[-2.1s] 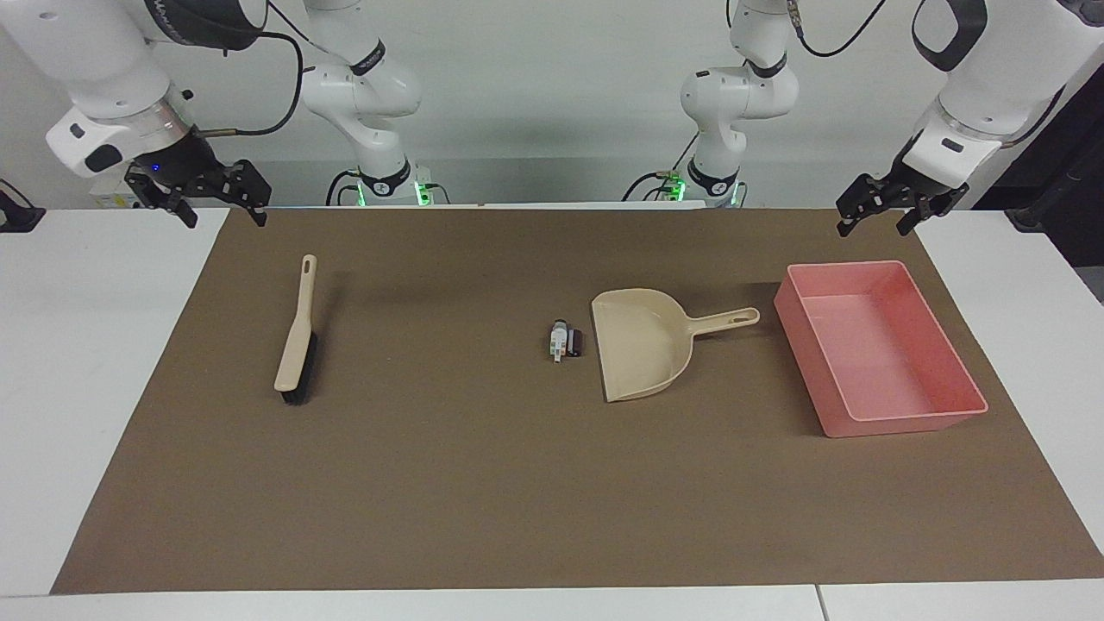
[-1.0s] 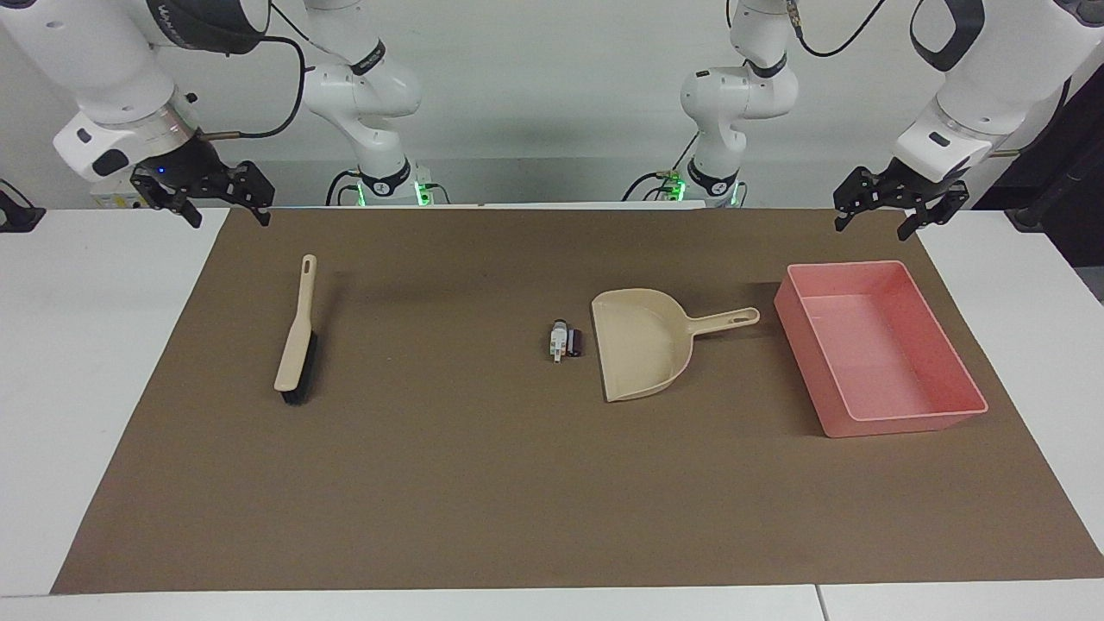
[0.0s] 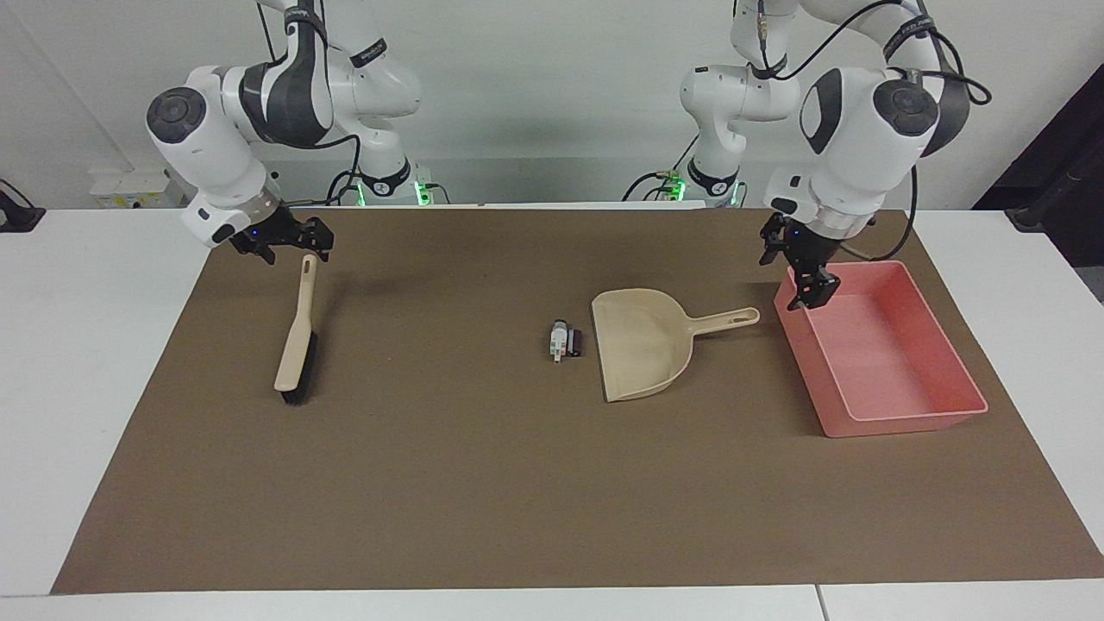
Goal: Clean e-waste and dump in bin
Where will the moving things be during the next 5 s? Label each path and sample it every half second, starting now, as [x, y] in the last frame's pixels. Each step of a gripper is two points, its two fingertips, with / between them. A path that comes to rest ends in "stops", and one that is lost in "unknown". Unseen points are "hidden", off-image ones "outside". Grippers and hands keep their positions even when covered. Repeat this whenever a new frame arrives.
beige hand brush: [298, 340] [298, 340] [298, 340] [298, 340] [298, 340] [300, 338] [332, 328] [441, 314] [473, 312] [493, 312] [508, 319]
robot's left gripper: [770, 264]/[798, 305] [723, 294]/[740, 333] [710, 310]/[726, 345] [702, 311]/[720, 345] [701, 311]/[719, 345] [700, 312]/[717, 345] [704, 325]/[711, 338] [712, 313]/[719, 327] stops
robot's right gripper: [273, 261]/[323, 259] [288, 287]/[334, 286] [283, 294]/[325, 293] [293, 295]/[321, 294] [295, 295]/[322, 294] [302, 295]/[315, 295] [310, 275]/[324, 273] [424, 261]/[437, 259] [457, 260]/[470, 258] [477, 261]/[490, 259] [499, 271]/[511, 271]

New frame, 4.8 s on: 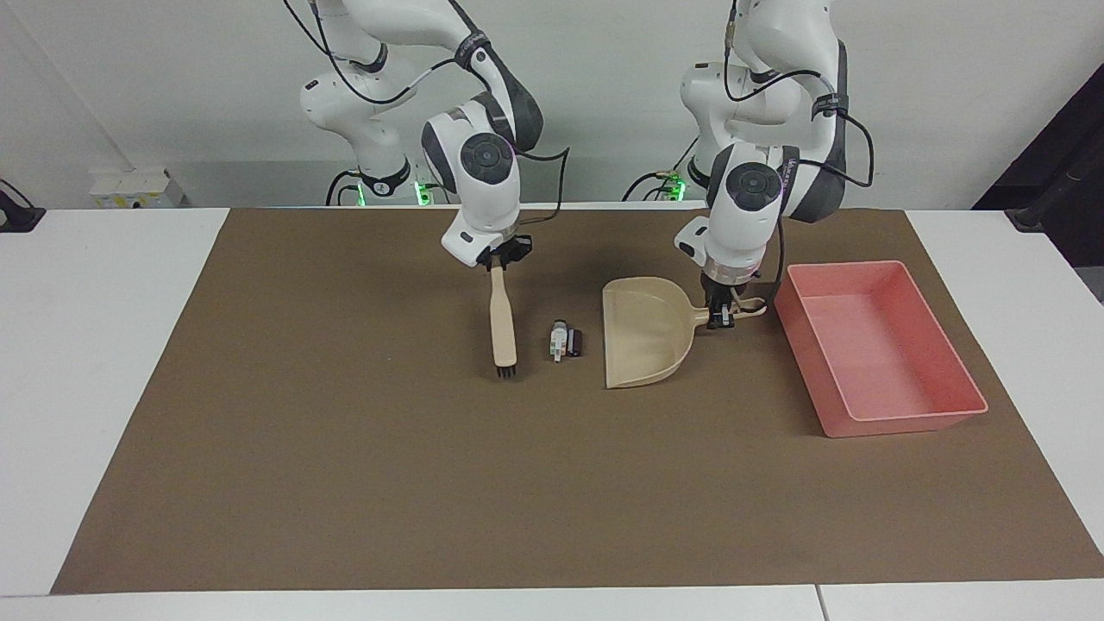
beige hand brush: [502, 317] [521, 321] [545, 320] [573, 317] [605, 314] [609, 309] [511, 309] [370, 329] [297, 338] [285, 340] [285, 340]
beige dustpan: [654, 330] [654, 328] [654, 328] [654, 328] [654, 328] [659, 333] [656, 333] [698, 320] [780, 321] [861, 322] [903, 321]
white and green electronic component: [559, 340] [559, 340] [568, 340] [589, 339] [624, 337] [633, 340] [628, 340] [671, 328] [756, 331] [839, 333] [881, 335]
small black capacitor: [574, 343] [575, 343] [583, 343] [604, 343] [650, 345] [657, 350] [647, 350] [714, 340] [807, 338] [890, 334] [906, 330]
robot's left gripper: [712, 314]/[715, 328] [711, 314]/[714, 328] [711, 313]/[714, 327] [711, 313]/[714, 327] [711, 313]/[715, 327] [715, 316]/[719, 330] [712, 319]/[716, 333] [745, 308]/[750, 323] [842, 298]/[851, 313] [942, 286]/[955, 301] [976, 283]/[988, 298]
robot's right gripper: [491, 269]/[504, 268] [512, 272]/[524, 272] [537, 274]/[549, 273] [565, 272]/[577, 271] [598, 268]/[610, 267] [603, 264]/[615, 264] [505, 253]/[518, 253] [369, 264]/[383, 264] [288, 289]/[302, 288] stops

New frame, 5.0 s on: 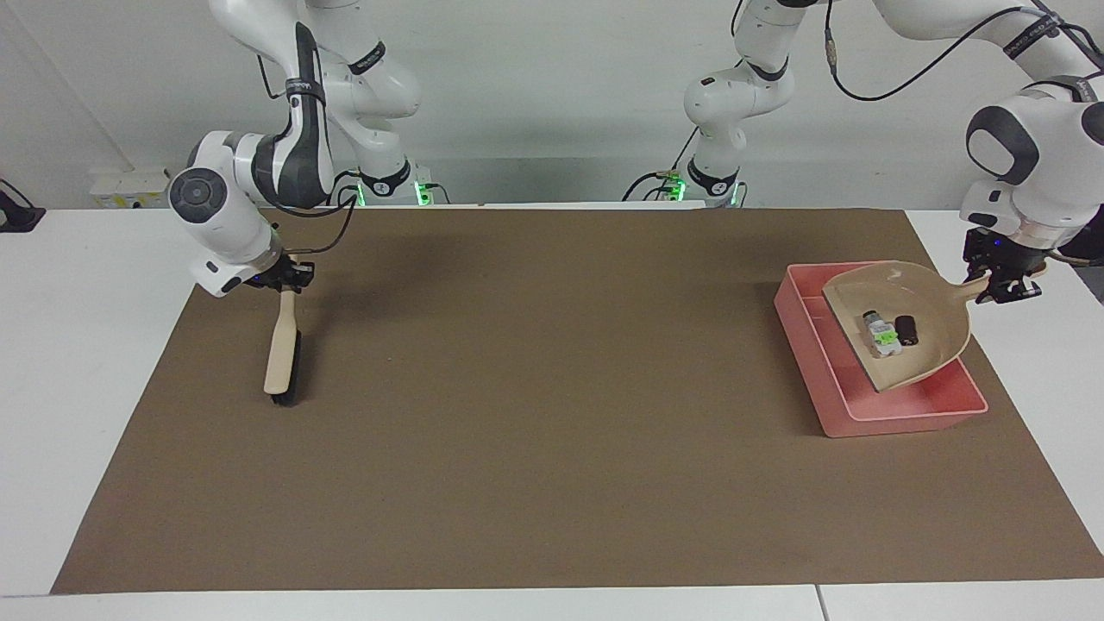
beige dustpan: [904, 321] [897, 319] [917, 305] [837, 305] [726, 329] [701, 344] [688, 354] stops
small black capacitor: [906, 330] hidden [811, 312] hidden hidden hidden [812, 314] stops
robot's left gripper: [976, 283]/[987, 297] [969, 286]/[979, 301] [993, 264]/[1004, 280] [910, 275]/[918, 292] [777, 305]/[782, 321] [744, 327]/[748, 342] [748, 338]/[752, 353] [746, 335]/[751, 353] [752, 305]/[775, 344] [781, 277]/[829, 297] [837, 263]/[895, 267]
robot's right gripper: [283, 291]/[297, 291] [286, 292]/[299, 292] [274, 291]/[302, 292] [253, 292]/[302, 293] [233, 278]/[289, 278] [200, 228]/[263, 228] stops

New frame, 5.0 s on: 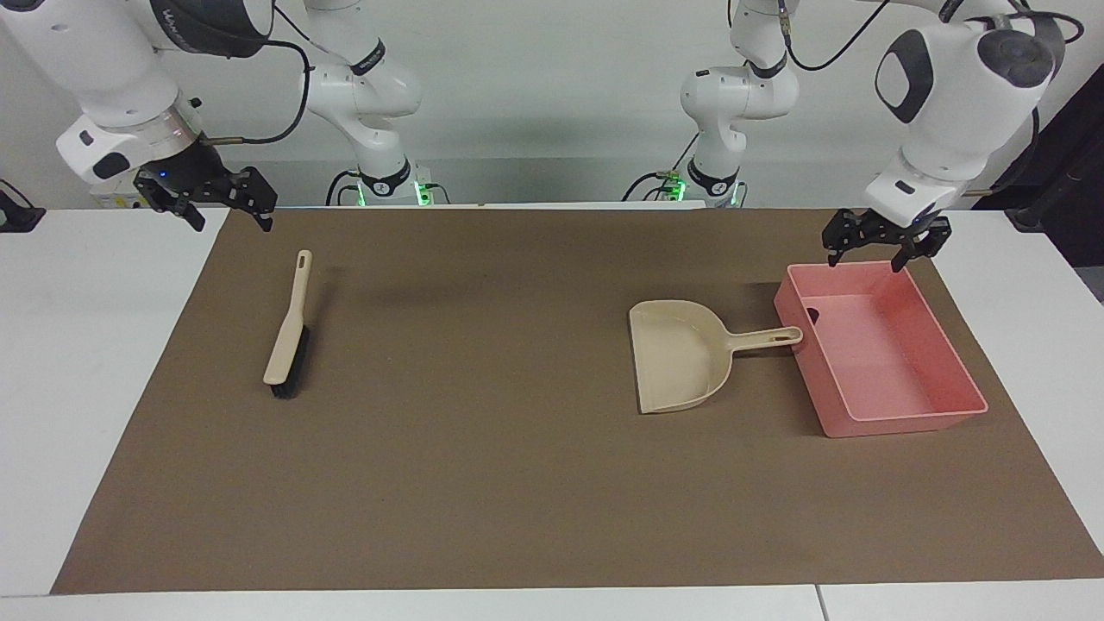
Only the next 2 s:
robot's left gripper: [840, 259]/[899, 262] [856, 231]/[915, 233] stops

